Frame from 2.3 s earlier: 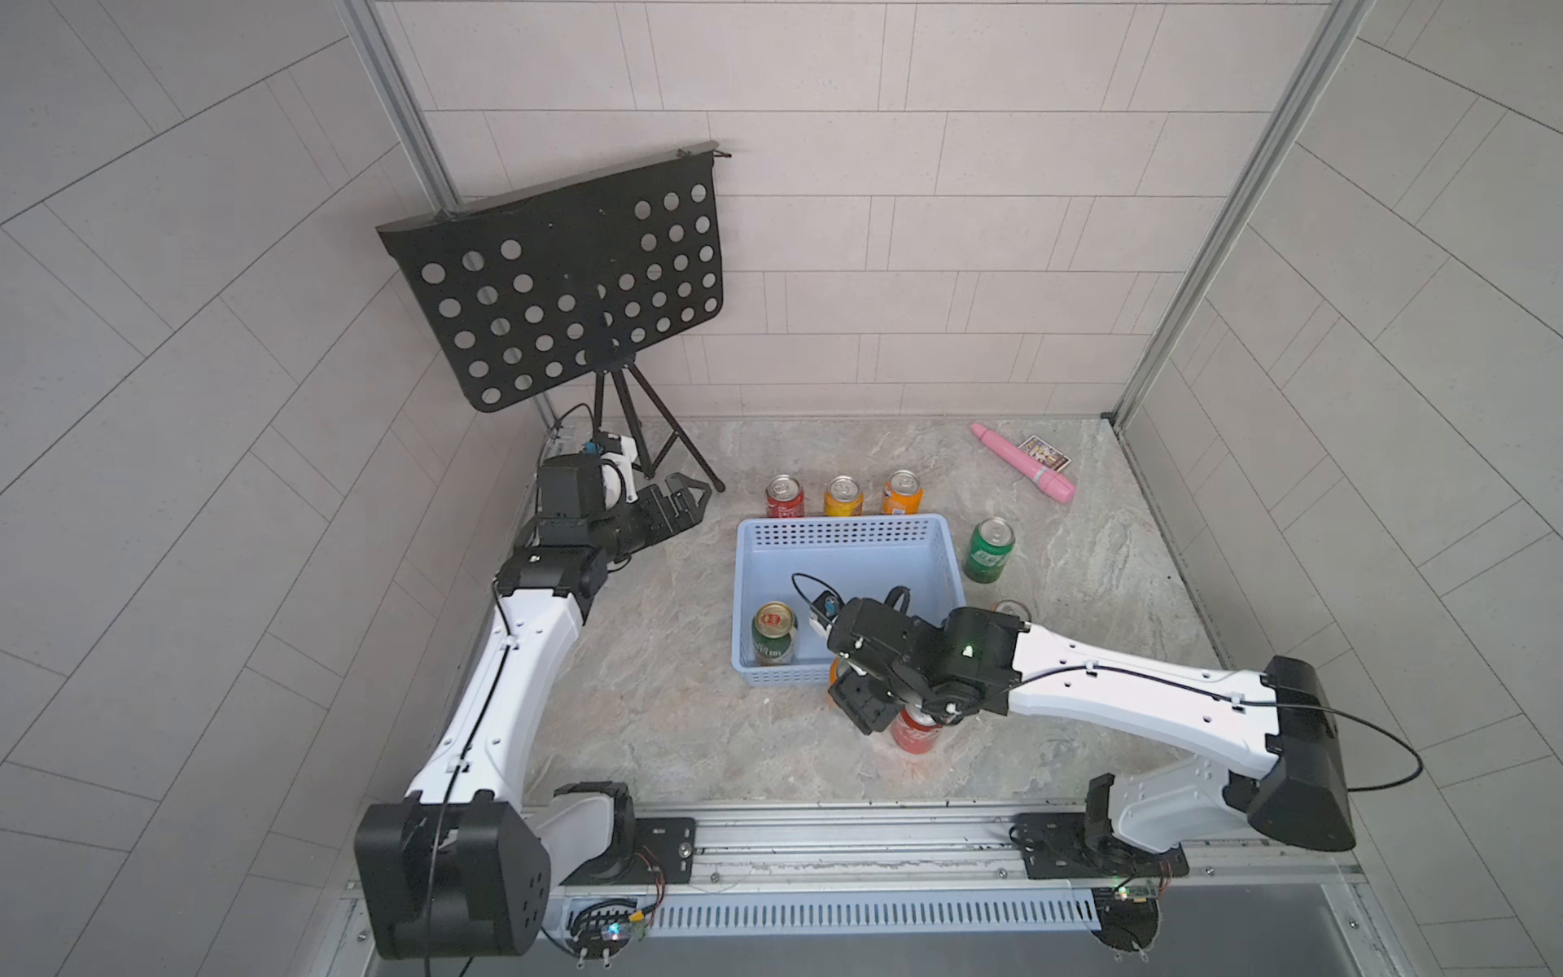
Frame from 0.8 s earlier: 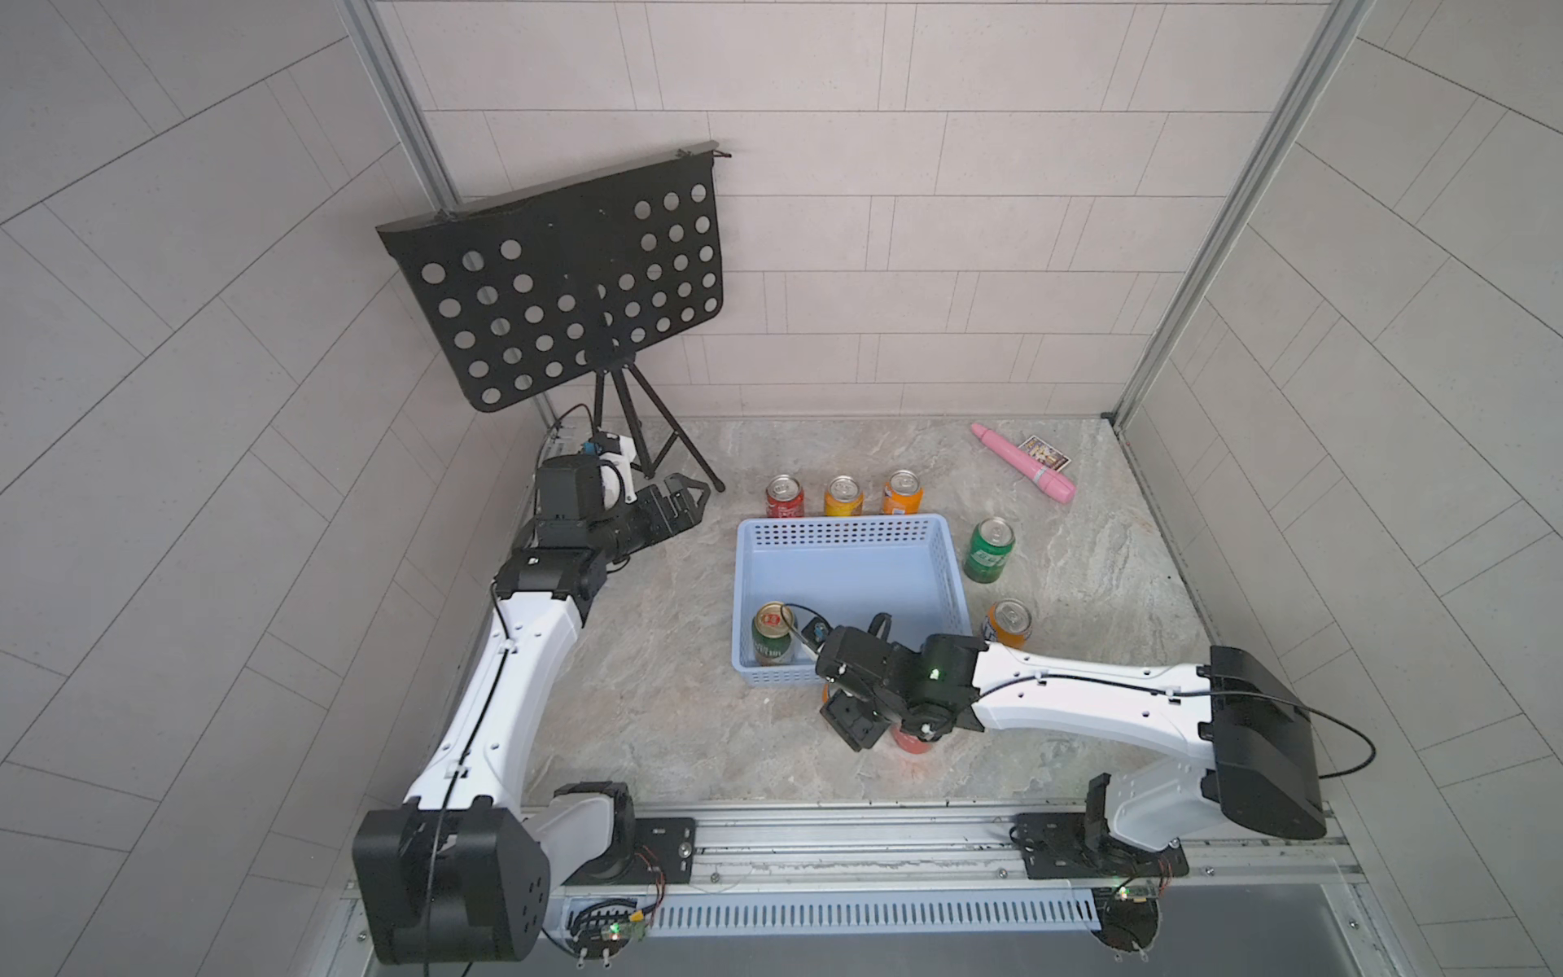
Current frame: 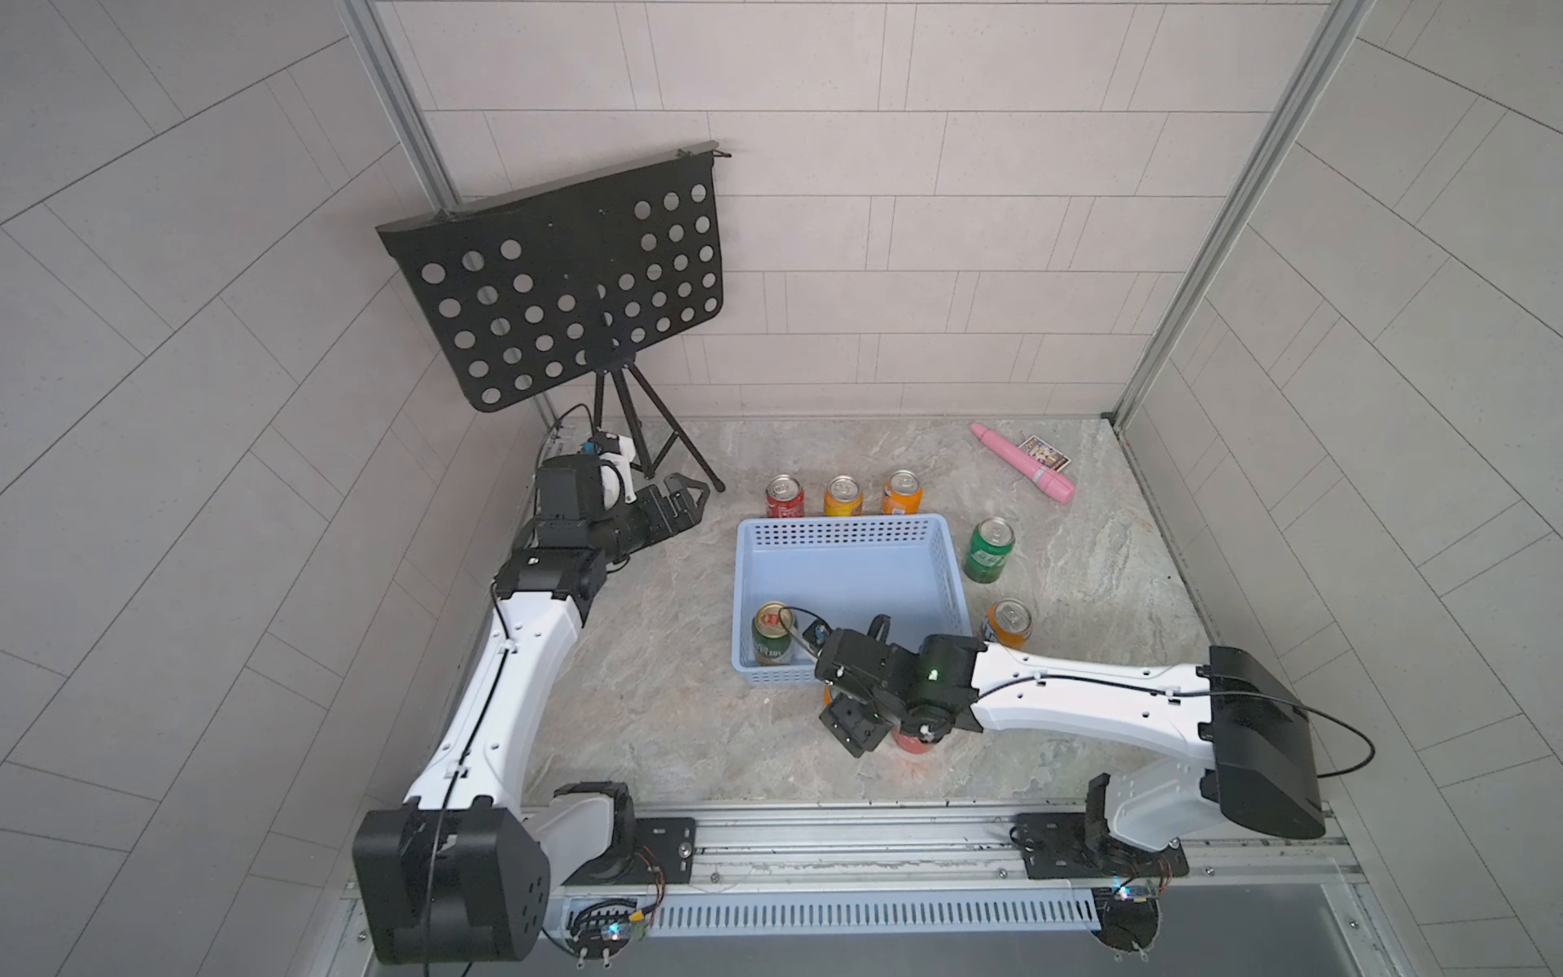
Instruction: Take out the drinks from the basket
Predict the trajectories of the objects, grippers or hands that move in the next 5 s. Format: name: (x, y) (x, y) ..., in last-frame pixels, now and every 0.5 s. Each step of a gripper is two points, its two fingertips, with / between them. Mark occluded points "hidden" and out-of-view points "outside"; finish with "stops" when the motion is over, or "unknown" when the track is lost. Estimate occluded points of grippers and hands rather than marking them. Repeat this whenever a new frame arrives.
green and gold can: (772, 633) (772, 633) (772, 633) (772, 633) (772, 633) (772, 633) (772, 633) (779, 619) (769, 574) (708, 581) (704, 596)
left gripper: (684, 479)/(706, 496) (681, 479)/(703, 496) (669, 479)/(691, 496) (642, 488)/(664, 525) (628, 488)/(652, 525) (628, 488)/(652, 525) (628, 488)/(652, 525) (622, 488)/(647, 525) (596, 488)/(623, 525) (581, 496)/(611, 530) (580, 498)/(612, 532)
right gripper: (828, 721)/(867, 691) (825, 706)/(867, 679) (821, 681)/(864, 655) (777, 613)/(816, 589) (752, 637)/(794, 613) (753, 642)/(793, 618) (758, 642)/(790, 620) (766, 626)/(795, 604) (762, 581)/(791, 559) (694, 586)/(723, 567) (690, 602)/(719, 583)

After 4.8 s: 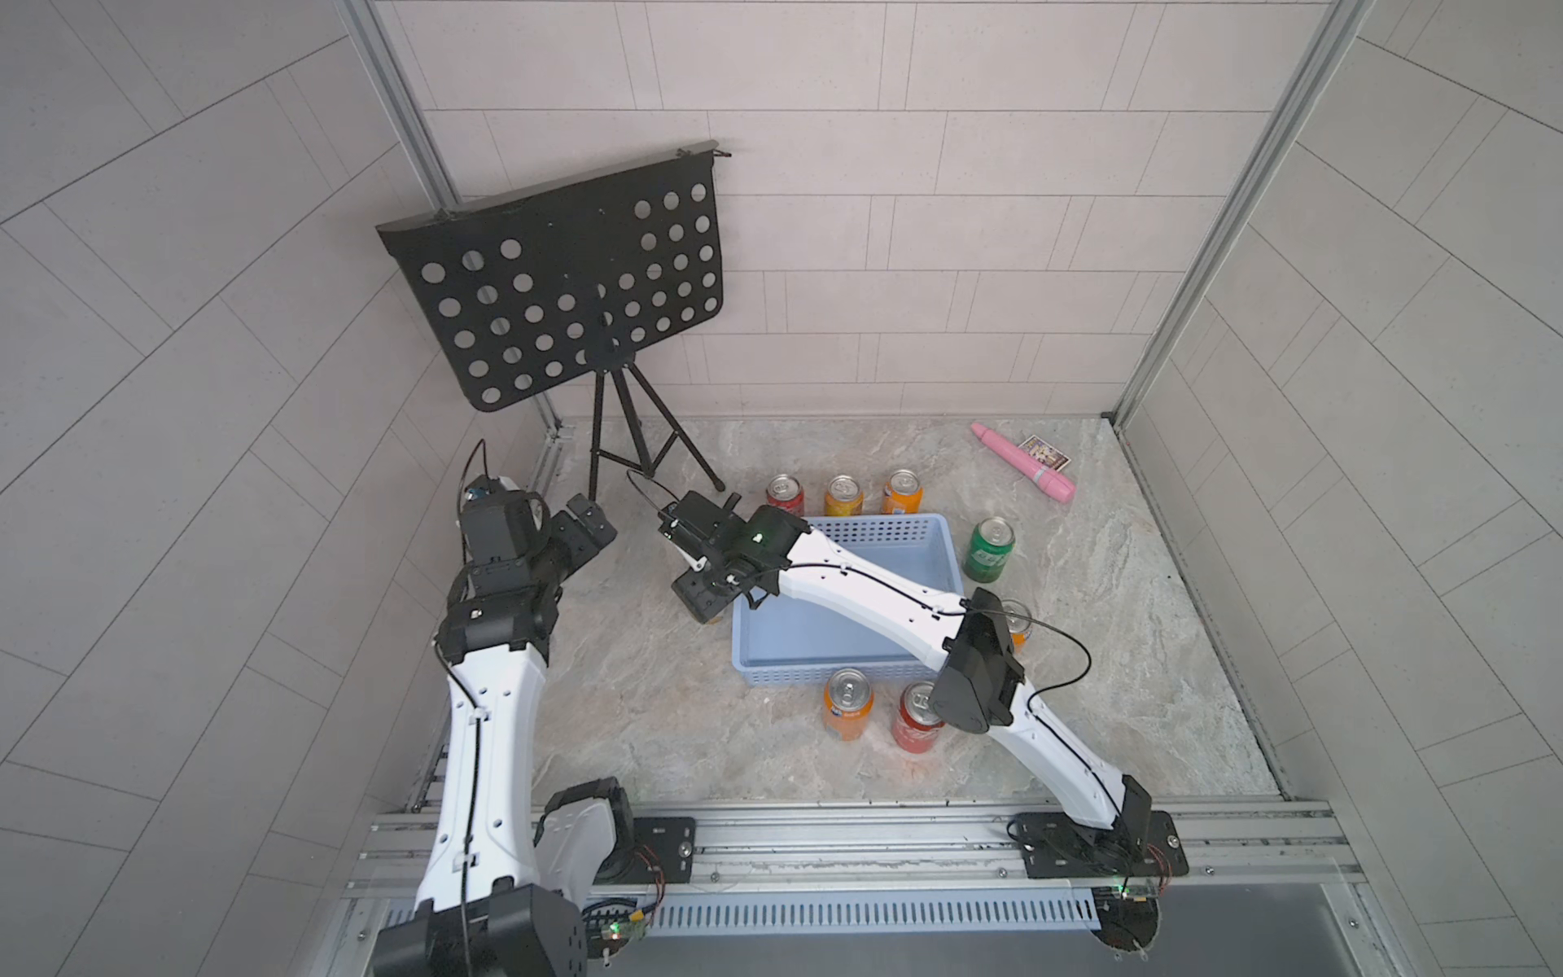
left gripper: (581, 498)/(613, 532) (579, 498)/(611, 532) (574, 496)/(608, 530) (582, 496)/(611, 530) (584, 517)/(624, 536) (566, 573)/(633, 554) (549, 606)/(632, 570) (562, 592)/(644, 564) (574, 579)/(655, 557) (579, 571)/(662, 552) (582, 568)/(667, 550)
right gripper: (689, 598)/(718, 579) (691, 608)/(720, 589) (684, 611)/(725, 584) (707, 574)/(747, 547) (825, 562)/(872, 542) (1010, 578)/(1086, 580) (1049, 584)/(1148, 602) (1045, 575)/(1139, 594) (1040, 566)/(1130, 587) (1035, 556)/(1120, 576) (1029, 551)/(1112, 567)

